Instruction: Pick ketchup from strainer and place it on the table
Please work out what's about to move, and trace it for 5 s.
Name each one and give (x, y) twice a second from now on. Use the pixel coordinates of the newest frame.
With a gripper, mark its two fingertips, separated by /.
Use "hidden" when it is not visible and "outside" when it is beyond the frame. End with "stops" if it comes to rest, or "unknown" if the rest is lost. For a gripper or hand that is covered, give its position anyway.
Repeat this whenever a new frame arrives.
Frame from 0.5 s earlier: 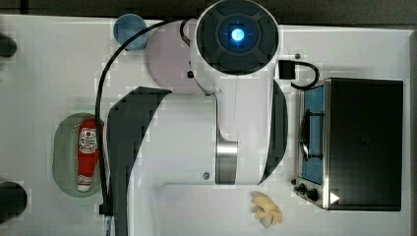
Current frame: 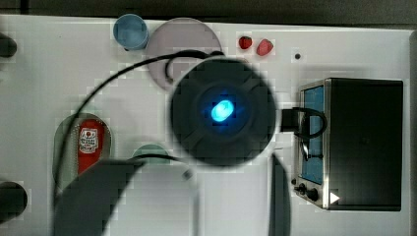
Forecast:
red ketchup bottle: (89, 153) (89, 153) (89, 153) (89, 153) (89, 153) (90, 154) (90, 154) (91, 155) (81, 156) (69, 134) (172, 100)
gripper: (232, 143)/(196, 110) (158, 135)/(117, 112) (92, 154)/(53, 146) (68, 159)/(31, 157) (90, 165)/(59, 163) (103, 159)/(74, 159) (99, 148)/(71, 146) (95, 149)/(75, 148) (86, 153)/(64, 149) (74, 131)/(49, 125) (181, 91)/(156, 83)

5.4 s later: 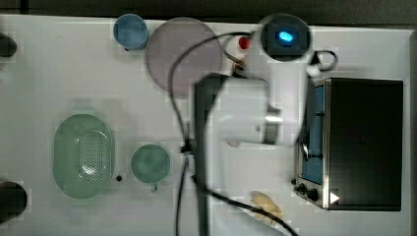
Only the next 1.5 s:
red ketchup bottle: (246, 104) hidden (219, 151) (211, 156)
gripper: (270, 100)/(248, 88) (265, 124)/(246, 114) (232, 129)/(213, 122) (229, 138)/(203, 129)

